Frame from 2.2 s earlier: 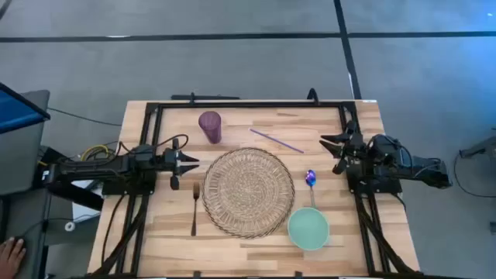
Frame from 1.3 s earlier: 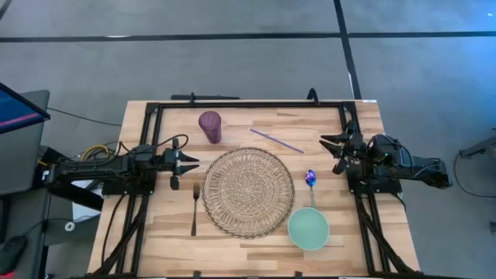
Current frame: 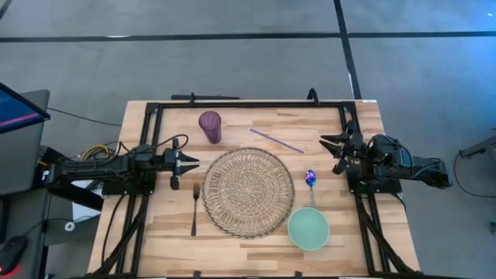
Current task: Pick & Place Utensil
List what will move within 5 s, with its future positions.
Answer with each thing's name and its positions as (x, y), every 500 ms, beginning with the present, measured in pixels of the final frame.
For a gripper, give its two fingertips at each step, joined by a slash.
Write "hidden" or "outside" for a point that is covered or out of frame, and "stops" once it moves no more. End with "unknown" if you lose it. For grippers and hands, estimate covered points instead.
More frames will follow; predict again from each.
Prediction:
robot's left gripper: (199, 162)/(199, 166) (199, 162)/(199, 166) (199, 161)/(199, 165) (199, 161)/(199, 165) (199, 158)/(198, 162) (199, 155)/(198, 159) (206, 155)/(204, 163) (217, 160)/(215, 169) stops
robot's right gripper: (320, 140)/(321, 136) (320, 140)/(321, 136) (320, 140)/(321, 136) (320, 140)/(321, 136) (321, 138)/(321, 135) (324, 134)/(324, 131) (313, 160)/(310, 148) (295, 200)/(295, 189) (300, 251)/(299, 237) (302, 255)/(303, 242) (304, 248)/(304, 247)

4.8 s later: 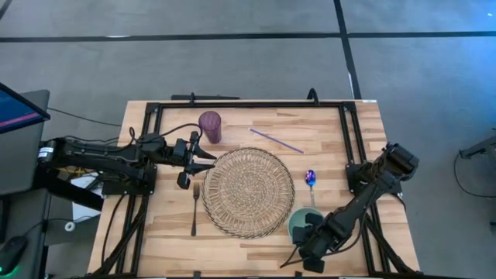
green bowl: (308, 229) (301, 231) (269, 202) (256, 195) (252, 195) stops
robot's left gripper: (217, 159)/(215, 166) (217, 159)/(215, 166) (217, 159)/(215, 166) (217, 159)/(215, 166) (217, 159)/(215, 166) (217, 159)/(215, 166) (217, 158)/(216, 165) (227, 148)/(229, 155) (218, 167)/(221, 173) (204, 196)/(207, 200) (200, 207)/(202, 210)
robot's right gripper: (304, 252)/(304, 243) (304, 251)/(304, 250) (273, 225)/(273, 225) (257, 213)/(256, 212) (259, 216)/(258, 212) (262, 215)/(260, 208) (276, 196)/(274, 189) (274, 168)/(274, 162) (278, 154)/(279, 148) (272, 157)/(273, 151) (271, 148)/(271, 142)

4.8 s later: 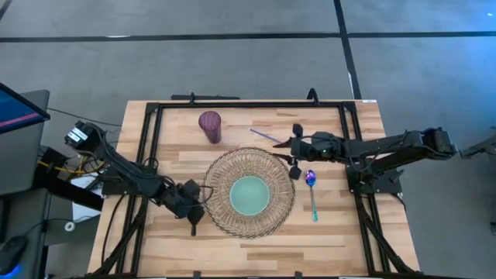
dark metal fork: (195, 208) (194, 209) (192, 209) (191, 209) (193, 209) (199, 206) (214, 203) (237, 205) (249, 207) stops
round woven tray: (248, 192) (248, 192) (248, 192) (248, 192) (248, 192) (257, 193) stops
robot's left gripper: (200, 205)/(203, 208) (197, 210)/(200, 213) (190, 214)/(194, 216) (188, 204)/(191, 207) (191, 205)/(194, 208) (199, 204)/(199, 204) (218, 203)/(218, 203) (238, 202)/(238, 202) (251, 209)/(252, 209) (244, 209)/(244, 209) (243, 207)/(245, 207)
robot's right gripper: (271, 154)/(272, 148) (270, 146)/(271, 140) (270, 146)/(270, 140) (270, 146)/(270, 140) (270, 147)/(271, 141) (270, 147)/(270, 141) (270, 147)/(270, 141) (270, 159)/(269, 153) (271, 172)/(271, 171) (263, 185)/(263, 185) (254, 195)/(254, 195)

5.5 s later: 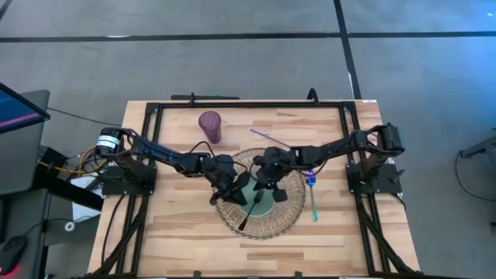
iridescent spoon: (312, 195) (312, 195) (312, 195) (312, 195) (312, 195) (312, 195) (312, 195) (312, 195) (313, 195) (308, 196) (288, 198)
robot's left gripper: (244, 205)/(245, 204) (249, 199)/(250, 198) (241, 195)/(240, 196) (239, 188)/(238, 189) (239, 176)/(239, 178) (231, 163)/(231, 165) (220, 160)/(220, 160) (211, 164)/(211, 165) (209, 165)/(209, 165) (210, 166)/(210, 166) (212, 169)/(212, 169)
robot's right gripper: (253, 191)/(253, 191) (253, 189)/(253, 189) (272, 180)/(272, 180) (283, 198)/(283, 198) (299, 194)/(299, 194) (311, 197)/(314, 194) (312, 196)/(317, 194) (310, 198)/(315, 195) (312, 197)/(313, 197) (310, 197)/(311, 197) (290, 198)/(290, 198)

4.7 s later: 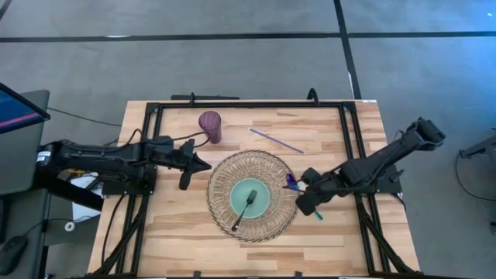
iridescent spoon: (304, 196) (277, 199) (266, 209) (263, 208) (260, 200) stops
robot's left gripper: (211, 167)/(211, 168) (213, 169)/(213, 169) (213, 169)/(213, 169) (212, 175)/(212, 176) (212, 177)/(212, 177) (212, 177)/(212, 178) (212, 177)/(212, 178) (213, 174)/(213, 175) (217, 157)/(217, 158) (209, 127)/(211, 132) (212, 126)/(214, 130)
robot's right gripper: (303, 198)/(303, 198) (279, 201)/(279, 201) (266, 212)/(267, 212) (263, 210)/(263, 210) (259, 200)/(260, 199) (257, 197)/(257, 197) (256, 196)/(256, 196) (255, 180)/(256, 179) (262, 171)/(262, 169) (256, 158)/(256, 156) (254, 142)/(254, 140)

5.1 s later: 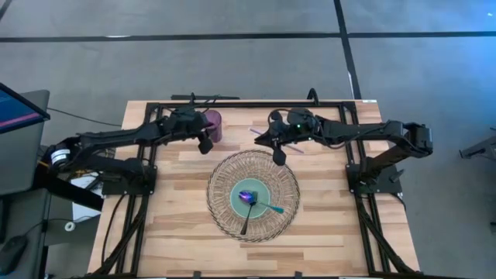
purple cup: (212, 126) (215, 139) (218, 153) (220, 164) stops
purple straw: (277, 141) (277, 141) (277, 141) (277, 141) (277, 141) (277, 141) (277, 141) (277, 141) (278, 139) (272, 138) (262, 133)
robot's left gripper: (213, 126)/(215, 130) (216, 128)/(216, 129) (223, 152)/(223, 153) (223, 171)/(223, 171) (225, 169)/(225, 173) (227, 164)/(228, 169) (222, 157)/(223, 162) (216, 154)/(216, 160) (200, 150)/(201, 155) (192, 148)/(192, 153) (189, 149)/(189, 154)
robot's right gripper: (254, 142)/(254, 140) (255, 142)/(255, 140) (255, 143)/(255, 141) (257, 145)/(257, 143) (257, 146)/(257, 144) (256, 153)/(256, 147) (264, 143)/(266, 136) (272, 142)/(275, 137) (274, 140)/(274, 139) (271, 138)/(271, 137) (256, 141)/(256, 141)

